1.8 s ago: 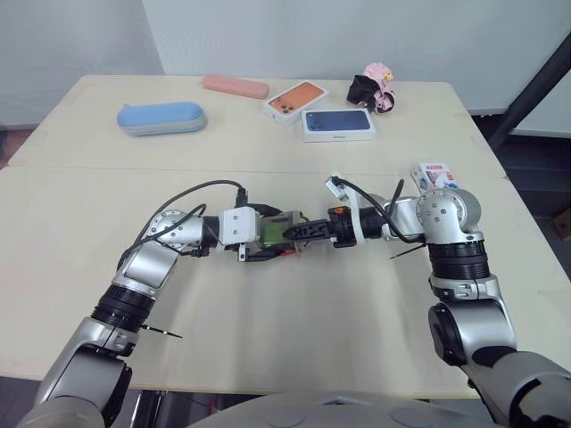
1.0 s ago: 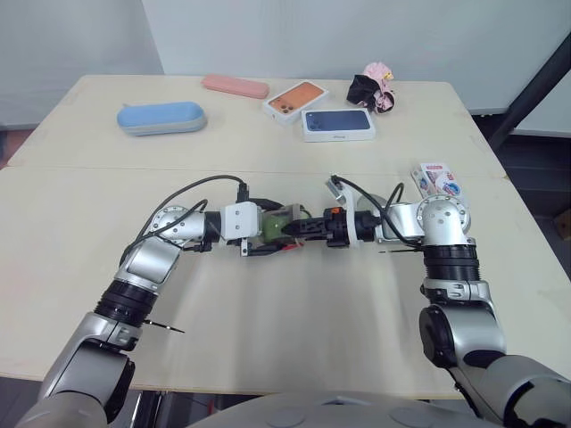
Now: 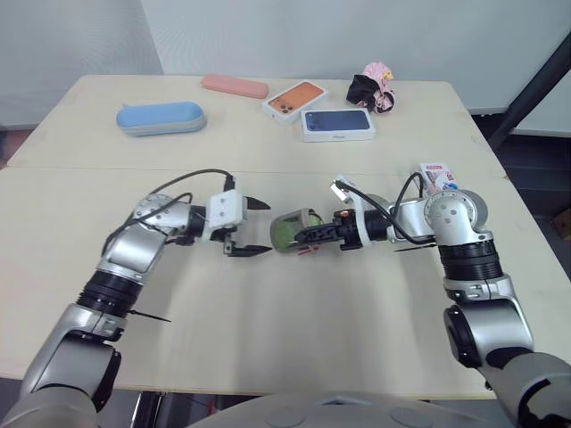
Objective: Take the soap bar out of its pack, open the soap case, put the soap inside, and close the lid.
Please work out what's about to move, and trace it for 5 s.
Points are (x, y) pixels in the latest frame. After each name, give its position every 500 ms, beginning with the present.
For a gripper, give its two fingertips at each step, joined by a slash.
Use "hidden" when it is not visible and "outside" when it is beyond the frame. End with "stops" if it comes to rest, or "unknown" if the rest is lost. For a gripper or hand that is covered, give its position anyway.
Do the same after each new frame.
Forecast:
translucent grey soap case body: (294, 231) (311, 221) (317, 222) (318, 225) (309, 226) (309, 226) (309, 226) (309, 225) (309, 224) (299, 226) (296, 231)
green soap bar: (295, 231) (312, 220) (319, 221) (319, 224) (310, 225) (310, 225) (310, 225) (310, 224) (310, 223) (300, 226) (296, 231)
left gripper: (271, 208)/(273, 249) (279, 195)/(286, 232) (289, 192)/(298, 229) (298, 195)/(307, 232) (306, 208)/(310, 247) (312, 205)/(317, 244) (310, 202)/(314, 240) (311, 206)/(315, 238) (311, 210)/(316, 236) (297, 215)/(302, 239) (291, 221)/(297, 246)
right gripper: (294, 238)/(298, 237) (319, 232)/(315, 218) (327, 234)/(321, 216) (328, 236)/(322, 218) (319, 235)/(314, 218) (319, 235)/(314, 218) (319, 235)/(314, 218) (319, 238)/(313, 216) (318, 240)/(313, 214) (321, 244)/(318, 212) (327, 258)/(325, 219)

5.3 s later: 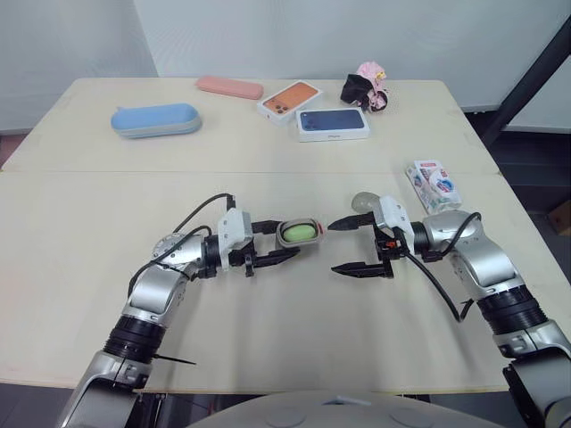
translucent grey soap case body: (299, 235) (302, 238) (301, 237) (300, 236) (303, 235) (307, 235) (309, 235) stops
green soap bar: (299, 235) (302, 238) (301, 237) (301, 236) (304, 235) (307, 235) (309, 235) stops
translucent grey soap case lid: (372, 206) (372, 206) (372, 206) (372, 206) (372, 206) (372, 206) (372, 206) (372, 205) (365, 201) (340, 195) (323, 214)
left gripper: (294, 225)/(301, 251) (297, 228)/(303, 253) (297, 226)/(303, 252) (296, 225)/(302, 251) (298, 224)/(305, 250) (302, 225)/(309, 250) (303, 225)/(311, 250) (305, 225)/(312, 250) (305, 225)/(312, 249) (305, 223)/(312, 248) (306, 221)/(314, 245)
right gripper: (330, 268)/(327, 228) (332, 270)/(329, 229) (398, 231)/(414, 199) (463, 228)/(486, 202) (443, 218)/(457, 187) (394, 199)/(402, 168) (383, 206)/(388, 178) (372, 213)/(374, 187) (365, 211)/(364, 187) (346, 209)/(340, 184) (331, 225)/(322, 198)

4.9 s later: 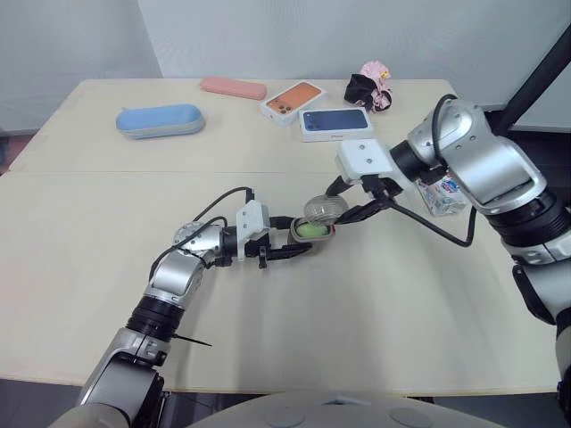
translucent grey soap case lid: (326, 210) (318, 219) (316, 221) (314, 222) (314, 222) (313, 221) (312, 220) (311, 218) (311, 218) (315, 219) (316, 220)
right gripper: (334, 223)/(325, 195) (327, 229)/(317, 202) (324, 232)/(315, 205) (322, 234)/(314, 206) (326, 237)/(315, 204) (329, 240)/(317, 202) (345, 237)/(334, 199) (368, 237)/(367, 215) (367, 220)/(366, 217) (333, 214)/(332, 211) (322, 212)/(321, 208)

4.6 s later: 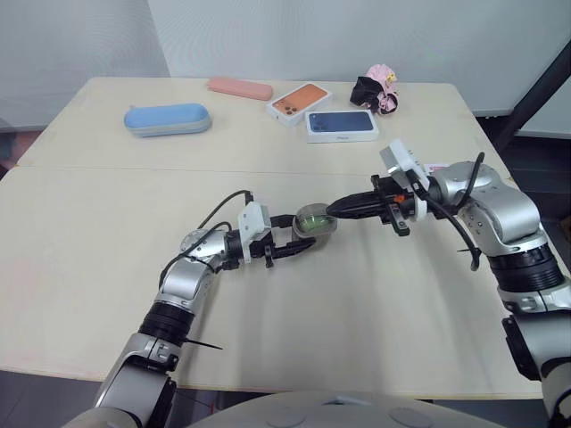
right gripper: (327, 213)/(326, 210) (321, 211)/(320, 208) (315, 209)/(314, 207) (312, 209)/(311, 206) (309, 209)/(308, 206) (308, 205)/(307, 202) (333, 204)/(332, 201) (343, 217)/(342, 214) (339, 223)/(338, 220) stops

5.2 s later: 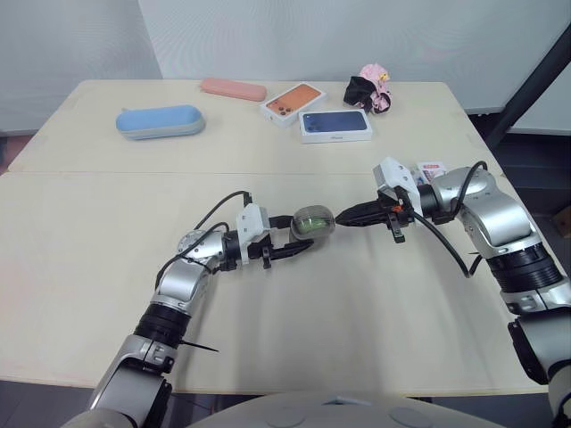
translucent grey soap case body: (310, 230) (310, 230) (310, 230) (310, 230) (309, 229) (306, 229) (300, 227) (297, 244) (296, 254) (293, 255) (290, 255)
green soap bar: (310, 229) (310, 229) (310, 229) (310, 229) (309, 229) (306, 228) (300, 226) (297, 243) (296, 252) (293, 253) (289, 253)
translucent grey soap case lid: (313, 221) (313, 221) (313, 221) (313, 221) (311, 221) (309, 219) (300, 210) (293, 215) (293, 226) (290, 226) (288, 227)
left gripper: (306, 219)/(314, 242) (306, 219)/(314, 241) (306, 219)/(314, 241) (306, 219)/(314, 241) (304, 219)/(312, 241) (302, 219)/(310, 239) (298, 217)/(304, 232) (297, 235)/(301, 235) (296, 244)/(300, 242) (266, 230)/(276, 241) (236, 216)/(252, 240)
right gripper: (335, 222)/(335, 218) (330, 220)/(329, 216) (324, 217)/(323, 214) (317, 217)/(316, 213) (315, 217)/(314, 214) (319, 220)/(318, 211) (350, 231)/(345, 196) (355, 261)/(344, 218) (348, 263)/(339, 219) (346, 256)/(340, 214) (344, 249)/(341, 210)

